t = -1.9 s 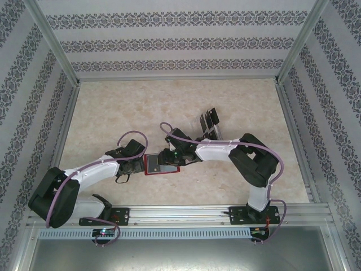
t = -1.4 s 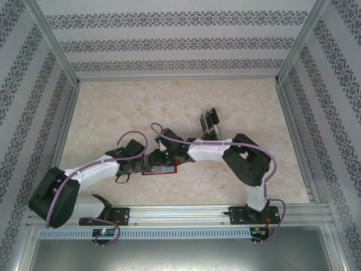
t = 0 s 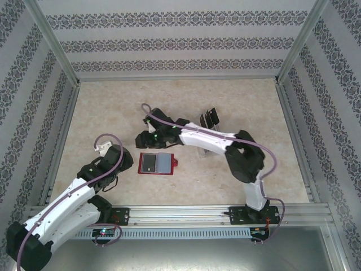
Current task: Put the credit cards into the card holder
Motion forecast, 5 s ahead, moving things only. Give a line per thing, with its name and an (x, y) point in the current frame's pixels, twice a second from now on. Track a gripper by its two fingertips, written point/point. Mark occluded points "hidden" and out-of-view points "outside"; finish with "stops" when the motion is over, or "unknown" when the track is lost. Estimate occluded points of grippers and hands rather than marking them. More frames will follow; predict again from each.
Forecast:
robot's left gripper: (111, 163)/(126, 156) (118, 164)/(133, 159) (120, 164)/(135, 159) (121, 164)/(136, 159) (120, 164)/(136, 159) (120, 165)/(135, 159) (118, 171)/(134, 167) (124, 172)/(139, 168) stops
robot's right gripper: (138, 146)/(147, 146) (160, 161)/(170, 161) (160, 164)/(170, 164) (154, 164)/(164, 163) (148, 162)/(158, 162) (145, 162)/(154, 162) (145, 163)/(155, 163) (150, 159)/(159, 159) (160, 149)/(170, 148) (158, 150)/(168, 149) (156, 154)/(165, 152)

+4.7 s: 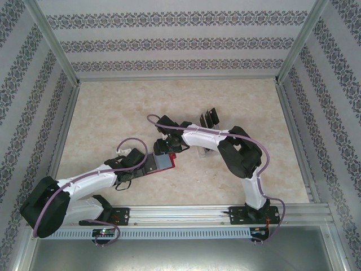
robot's left gripper: (126, 172)/(141, 168) (126, 172)/(141, 168) (126, 172)/(141, 168) (126, 168)/(141, 164) (114, 167)/(128, 160) (114, 167)/(129, 160) (124, 164)/(140, 159) (131, 163)/(147, 160) (128, 166)/(144, 163) stops
robot's right gripper: (158, 152)/(168, 151) (155, 155)/(164, 154) (154, 154)/(163, 152) (150, 154)/(160, 153) (139, 163)/(149, 162) (139, 162)/(148, 162) (169, 133)/(180, 132) (189, 138)/(200, 134) (197, 137)/(207, 133) (201, 140)/(210, 136) (202, 143)/(210, 139)

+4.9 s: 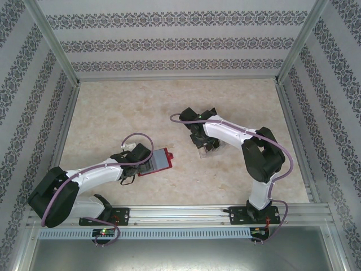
black credit card: (208, 141) (206, 141) (206, 141) (205, 140) (202, 137) (189, 133) (164, 146) (156, 153) (154, 156) (154, 159) (155, 160)
robot's right gripper: (203, 143)/(211, 139) (203, 143)/(209, 140) (204, 140)/(209, 138) (206, 139)/(207, 139) (206, 138)/(206, 137) (192, 128)/(192, 128) (164, 144)/(164, 144) (158, 150)/(158, 150) (156, 153)/(156, 153) (158, 156)/(158, 156) (158, 157)/(159, 157)

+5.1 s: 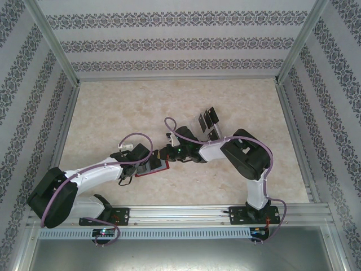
black credit card: (155, 160) (153, 160) (153, 160) (153, 160) (152, 160) (151, 159) (150, 160) (150, 161) (149, 161) (147, 163) (147, 163)
robot's right gripper: (158, 157)/(159, 157) (157, 158)/(158, 158) (157, 157)/(157, 157) (157, 159)/(158, 159) (156, 158)/(156, 158) (155, 157)/(155, 157) (154, 158)/(154, 158) (154, 159)/(154, 159) (154, 160)/(154, 160) (151, 161)/(151, 161) (147, 160)/(150, 161)

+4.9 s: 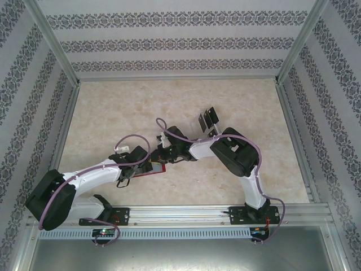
red card holder: (148, 164) (150, 164) (159, 162) (167, 161) (170, 162) (170, 162) (169, 162) (169, 162) (166, 162) stops
black credit card: (147, 163) (148, 164) (157, 161) (165, 161) (168, 161) (168, 161) (167, 161) (166, 161) (163, 161) stops
robot's left gripper: (118, 170)/(135, 166) (119, 167)/(136, 163) (121, 165)/(138, 162) (133, 160)/(149, 159) (141, 160)/(157, 159) (140, 163)/(156, 163) (141, 163)/(157, 163) (141, 163)/(157, 163) (137, 163)/(153, 162) (134, 162)/(151, 161) (132, 162)/(149, 161)
robot's right gripper: (150, 161)/(150, 161) (148, 160)/(155, 162) (158, 157)/(164, 159) (164, 158)/(172, 159) (170, 157)/(175, 157) (177, 162)/(177, 162) (175, 165)/(175, 165) (172, 166)/(172, 166) (171, 163)/(172, 163) (172, 161)/(172, 161) (167, 158)/(168, 158)

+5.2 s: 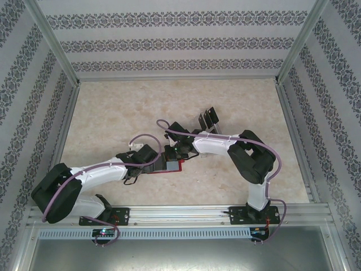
robot's left gripper: (131, 164)/(148, 164) (131, 165)/(148, 165) (131, 165)/(148, 165) (131, 165)/(148, 164) (131, 165)/(148, 164) (132, 165)/(148, 164) (132, 165)/(148, 164) (132, 165)/(148, 164) (132, 165)/(148, 164) (131, 165)/(148, 164) (130, 158)/(150, 156)
robot's right gripper: (167, 159)/(167, 159) (167, 160)/(167, 160) (163, 160)/(164, 160) (164, 161)/(165, 161) (166, 164)/(166, 164) (163, 166)/(164, 166) (161, 165)/(161, 165) (164, 166)/(164, 165) (164, 166)/(164, 166) (164, 166)/(165, 166) (170, 155)/(180, 154)

